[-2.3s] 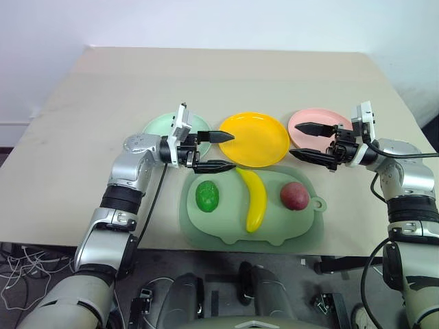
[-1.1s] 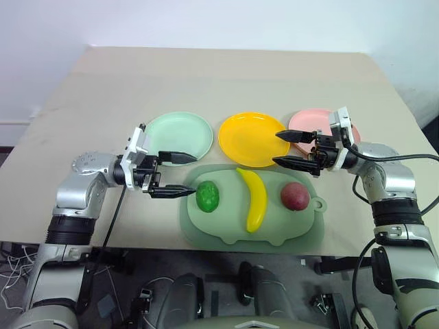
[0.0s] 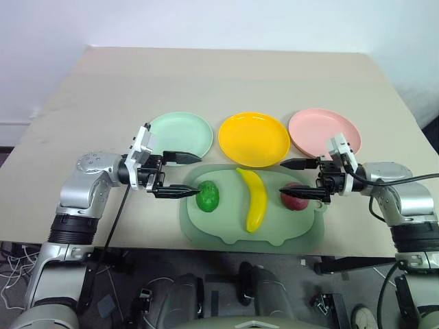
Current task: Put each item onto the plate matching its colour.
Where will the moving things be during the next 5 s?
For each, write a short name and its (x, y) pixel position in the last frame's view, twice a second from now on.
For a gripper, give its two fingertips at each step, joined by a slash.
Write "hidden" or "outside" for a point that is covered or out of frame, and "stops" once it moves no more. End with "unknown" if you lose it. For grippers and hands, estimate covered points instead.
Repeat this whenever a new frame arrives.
dark red round fruit: (294, 196) (294, 196) (292, 191) (299, 145) (310, 134) (317, 134) stops
right gripper: (280, 164)/(279, 190) (281, 179)/(280, 206) (279, 179)/(278, 202) (293, 135)/(280, 147) (309, 124)/(292, 129) (316, 121)/(297, 125) (308, 112)/(284, 113) (297, 123)/(272, 122) (284, 152)/(260, 154) (274, 169)/(251, 176) (268, 178)/(244, 186)

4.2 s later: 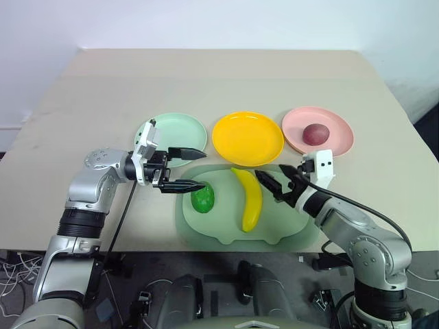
yellow banana: (252, 198) (252, 198) (252, 198) (257, 201) (253, 177) (262, 139) (264, 130) (258, 130) (254, 134) stops
left gripper: (207, 155)/(206, 185) (207, 155)/(206, 185) (206, 155)/(205, 186) (205, 155)/(204, 186) (205, 155)/(204, 185) (206, 154)/(205, 185) (188, 159)/(186, 191) (180, 163)/(177, 195) (178, 163)/(175, 197) (184, 162)/(182, 194) (186, 161)/(184, 193)
right gripper: (279, 164)/(254, 170) (272, 173)/(248, 180) (265, 181)/(242, 190) (260, 186)/(244, 193) (257, 161)/(240, 170) (270, 127)/(252, 132) (272, 118)/(256, 123) (266, 112)/(247, 119) (266, 111)/(246, 121) (275, 138)/(266, 159) (279, 166)/(278, 196)

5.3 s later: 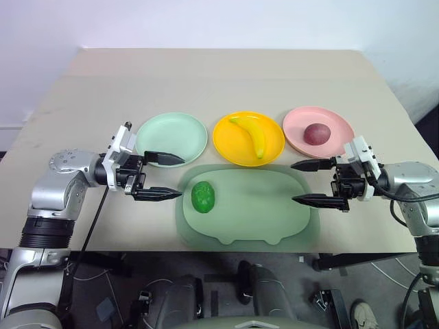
green lime: (203, 197) (203, 197) (205, 197) (206, 196) (206, 196) (206, 196) (206, 196) (207, 192) (209, 187) (211, 181) (199, 153)
left gripper: (185, 162)/(182, 194) (186, 158)/(185, 190) (185, 157)/(188, 186) (183, 156)/(192, 183) (188, 159)/(204, 181) (191, 164)/(214, 182) (192, 175)/(215, 191) (194, 179)/(214, 193) (197, 177)/(215, 188) (200, 175)/(216, 183) (186, 149)/(203, 158)
right gripper: (290, 166)/(292, 198) (281, 164)/(284, 197) (279, 164)/(282, 196) (277, 163)/(281, 196) (277, 162)/(281, 194) (277, 159)/(281, 191) (275, 159)/(279, 189) (274, 158)/(277, 188) (274, 157)/(277, 187) stops

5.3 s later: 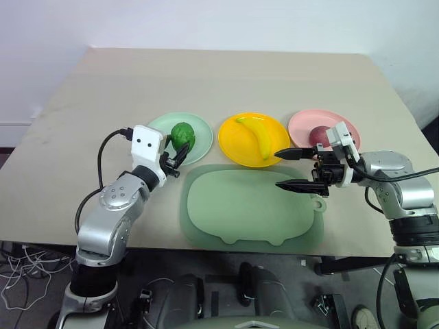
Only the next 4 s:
green lime: (182, 138) (167, 131) (162, 137) (161, 138) hidden (160, 136) stops
left gripper: (169, 136)/(189, 143) (155, 129)/(174, 134) (153, 131)/(177, 132) (158, 121)/(188, 126) (190, 141)/(211, 158) (202, 158)/(207, 181) (202, 164)/(203, 190) (212, 163)/(213, 189) (216, 160)/(217, 185)
right gripper: (274, 154)/(275, 184) (274, 154)/(274, 182) (274, 152)/(274, 181) (273, 152)/(273, 181) (272, 150)/(271, 179) (270, 148)/(270, 178) (269, 149)/(269, 177) (278, 148)/(277, 176) (286, 150)/(285, 178)

